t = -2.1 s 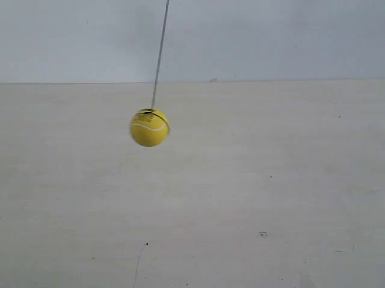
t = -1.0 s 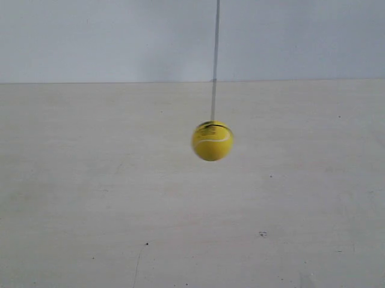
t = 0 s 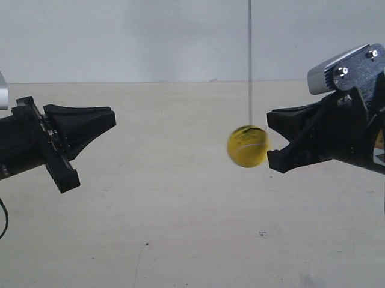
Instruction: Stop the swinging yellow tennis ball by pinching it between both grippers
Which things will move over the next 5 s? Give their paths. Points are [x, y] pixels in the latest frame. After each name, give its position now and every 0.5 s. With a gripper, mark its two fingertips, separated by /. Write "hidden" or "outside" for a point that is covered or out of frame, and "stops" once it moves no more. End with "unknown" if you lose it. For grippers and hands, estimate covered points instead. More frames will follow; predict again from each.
yellow tennis ball: [248, 146] [133, 131] [245, 142] [234, 132] [223, 122] [211, 121] [211, 178] [208, 169] [210, 161] [209, 163] [208, 173]
robot's left gripper: [112, 115]/[114, 116] [132, 127]/[133, 129] [134, 130]/[135, 132] [134, 128]/[135, 130] [141, 128]/[142, 130] [141, 127]/[142, 129] [174, 143]/[175, 145] [178, 164]/[179, 167] [178, 164]/[179, 167] [178, 162]/[179, 165] [180, 161]/[181, 164]
robot's right gripper: [271, 119]/[271, 119] [230, 130]/[230, 130] [215, 140]/[215, 140] [214, 138]/[214, 138] [215, 139]/[215, 139] [229, 134]/[229, 134] [209, 149]/[209, 149] [209, 151]/[209, 151] [235, 143]/[235, 143] [221, 145]/[221, 145] [216, 150]/[216, 150]

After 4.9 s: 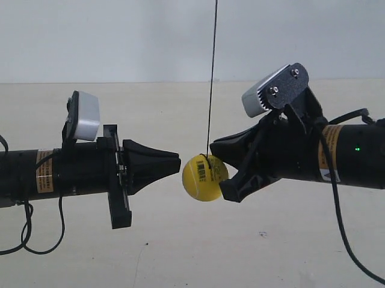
yellow tennis ball: [205, 178] [222, 155] [215, 155] [218, 167] [218, 170] [217, 169] [216, 167] [215, 162] [214, 158] [215, 160] [223, 184]
robot's left gripper: [180, 162]/[181, 164] [180, 162]/[181, 164] [179, 156]/[180, 158] [203, 172]/[203, 174] [202, 171]/[203, 174] [202, 171]/[203, 174] [202, 171]/[203, 174] [202, 168]/[203, 171] [202, 168]/[203, 171] [202, 169]/[203, 171] [169, 141]/[170, 144]
robot's right gripper: [212, 149]/[212, 149] [241, 138]/[241, 138] [234, 148]/[234, 148] [228, 151]/[228, 151] [221, 159]/[221, 159] [221, 159]/[221, 159] [236, 160]/[236, 160] [232, 159]/[232, 159] [232, 159]/[232, 159] [237, 160]/[237, 160] [252, 147]/[252, 147]

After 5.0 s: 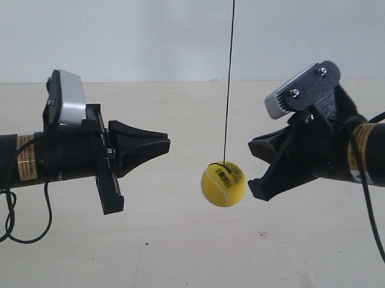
yellow tennis ball: [223, 184] [216, 171] [211, 168] [214, 166] [212, 175] [213, 186] [218, 190] [216, 184] [212, 188] stops
robot's left gripper: [169, 141]/[170, 144] [166, 146]/[167, 149] [187, 155]/[188, 157] [192, 164]/[193, 166] [192, 164]/[193, 167] [192, 170]/[193, 173] [196, 175]/[197, 177] [197, 184]/[198, 187] stops
robot's right gripper: [252, 147]/[252, 147] [248, 155]/[248, 155] [226, 163]/[226, 163] [225, 164]/[225, 164] [230, 168]/[230, 168] [230, 167]/[230, 167] [230, 167]/[230, 167] [242, 174]/[242, 174] [231, 181]/[231, 181] stops

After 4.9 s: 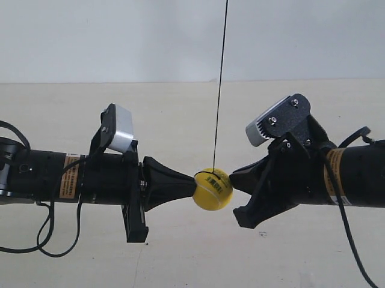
yellow tennis ball: [212, 189] [223, 196] [222, 198] [222, 199] [223, 200] [224, 199] [224, 197] [235, 201] [225, 193] [228, 196] [231, 197]
robot's left gripper: [196, 186]/[196, 189] [184, 176]/[185, 178] [174, 157]/[175, 159] [149, 135]/[150, 138] [76, 109]/[79, 112] [12, 105]/[15, 109] [18, 116]/[21, 120] stops
robot's right gripper: [232, 181]/[232, 181] [244, 171]/[244, 171] [269, 146]/[269, 146] [315, 129]/[315, 129] outside outside outside outside outside outside outside

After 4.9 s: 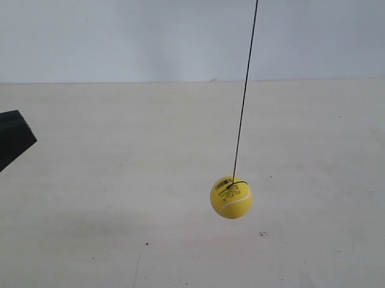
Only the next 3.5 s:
yellow tennis ball: [231, 197] [231, 198] [232, 198] [229, 197] [232, 205] [235, 202] [236, 204] [238, 207]
robot's left gripper: [19, 117]/[21, 121] [19, 117]/[21, 121] outside outside outside outside stops

